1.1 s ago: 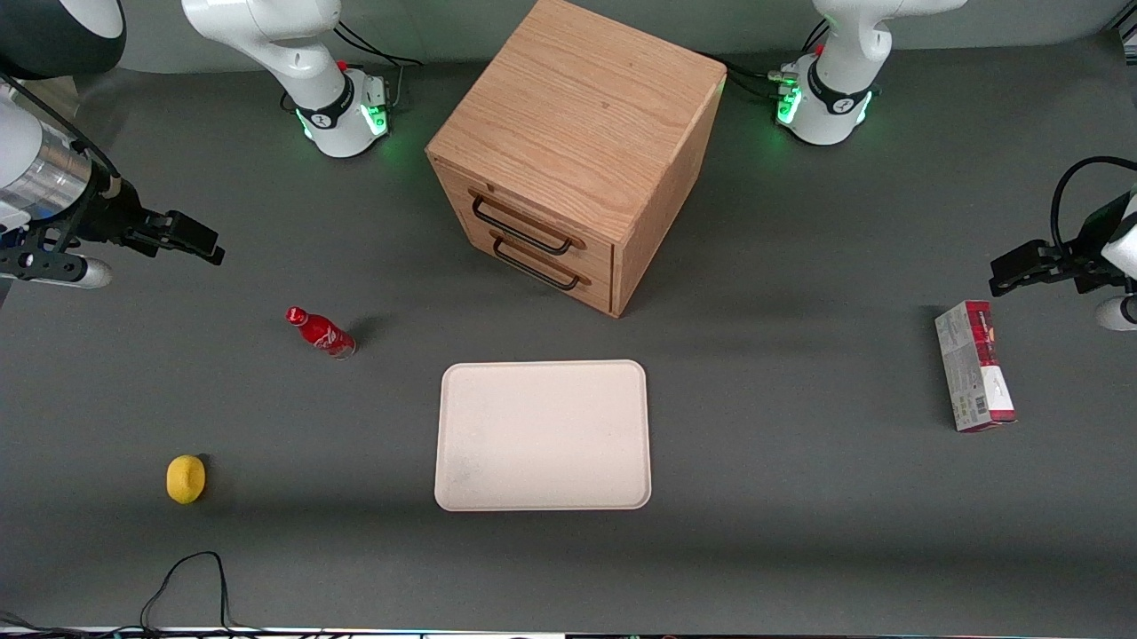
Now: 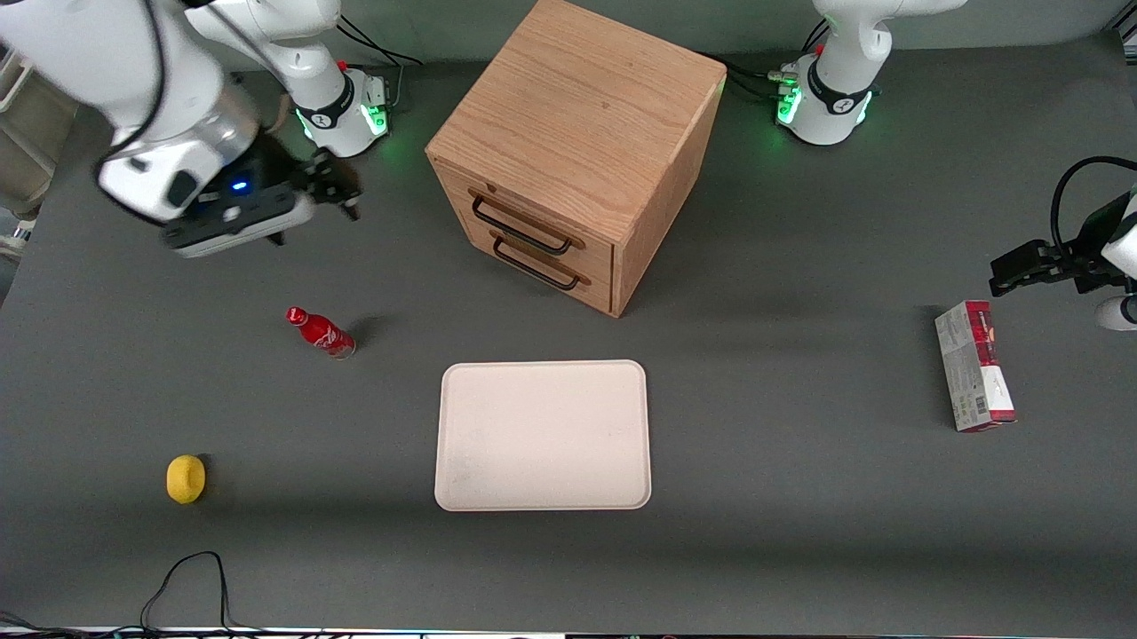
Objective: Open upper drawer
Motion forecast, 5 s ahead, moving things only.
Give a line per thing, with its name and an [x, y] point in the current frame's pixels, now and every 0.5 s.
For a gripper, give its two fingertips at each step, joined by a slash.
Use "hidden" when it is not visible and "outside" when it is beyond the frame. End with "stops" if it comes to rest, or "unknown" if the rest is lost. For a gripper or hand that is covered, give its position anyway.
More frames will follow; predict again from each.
upper wooden drawer: [568, 160] [568, 160] [568, 160] [568, 160] [568, 160] [568, 160] [568, 160] [546, 194] [518, 238] [503, 261] [496, 273]
gripper: [283, 239]/[352, 217] [414, 220]/[463, 170] [459, 242]/[493, 187] [487, 271]/[512, 218] [499, 269]/[520, 218] [497, 276]/[517, 225] [496, 284]/[516, 233] [472, 312]/[493, 262] [417, 360]/[446, 309] [380, 392]/[414, 343] [239, 416]/[295, 366]

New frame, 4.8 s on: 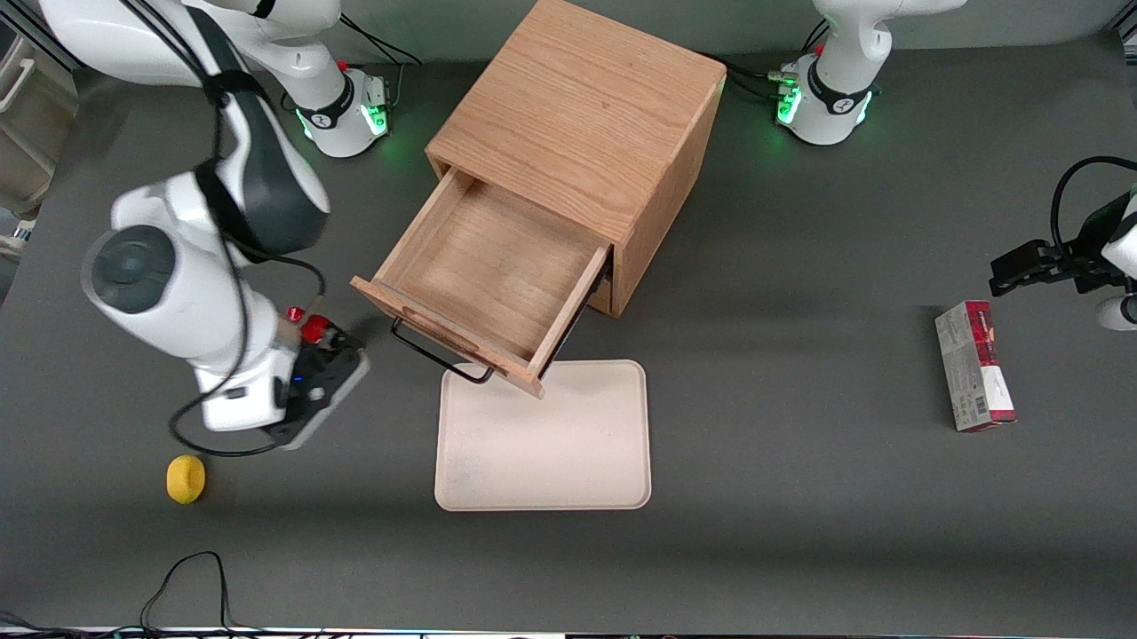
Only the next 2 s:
gripper: [303, 423]/[349, 372] [145, 362]/[208, 328] [118, 259]/[182, 248] [127, 232]/[191, 225] [122, 235]/[188, 238]

